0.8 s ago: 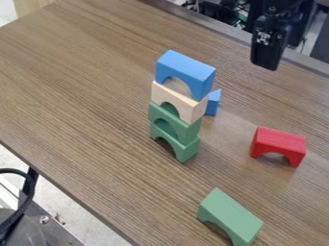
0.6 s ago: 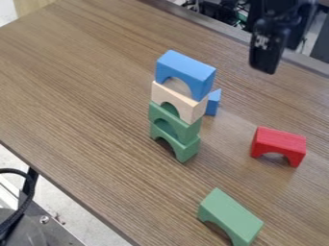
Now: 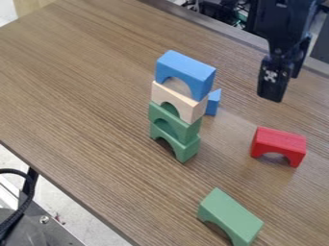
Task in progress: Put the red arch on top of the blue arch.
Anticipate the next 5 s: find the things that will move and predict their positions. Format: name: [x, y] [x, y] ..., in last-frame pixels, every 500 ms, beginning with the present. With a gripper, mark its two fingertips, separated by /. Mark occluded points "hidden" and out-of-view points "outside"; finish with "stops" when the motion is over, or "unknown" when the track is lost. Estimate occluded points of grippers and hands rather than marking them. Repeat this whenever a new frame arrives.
red arch block: [278, 146] [278, 146] [278, 146] [277, 149] [279, 139] [289, 82] [300, 6] [283, 1] [256, 5] [228, 10] [200, 14]
black robot gripper: [269, 98]/[289, 75] [277, 124]/[289, 97] [274, 144]/[286, 117] [273, 153]/[282, 132] [273, 140]/[283, 126] [278, 97]/[295, 84] outside outside outside outside [189, 7]/[207, 0]

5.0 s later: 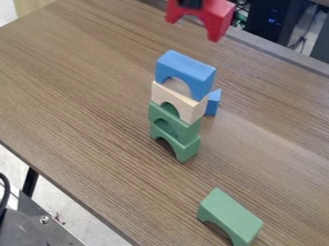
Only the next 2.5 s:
red arch block: [200, 14] [197, 26] [194, 38] [192, 45] [193, 46] [193, 51]
black robot gripper: [189, 7]/[207, 0] [186, 19]/[205, 10] [183, 31]/[202, 21] [180, 37]/[199, 26] [181, 39]/[200, 27] [182, 43]/[200, 32]

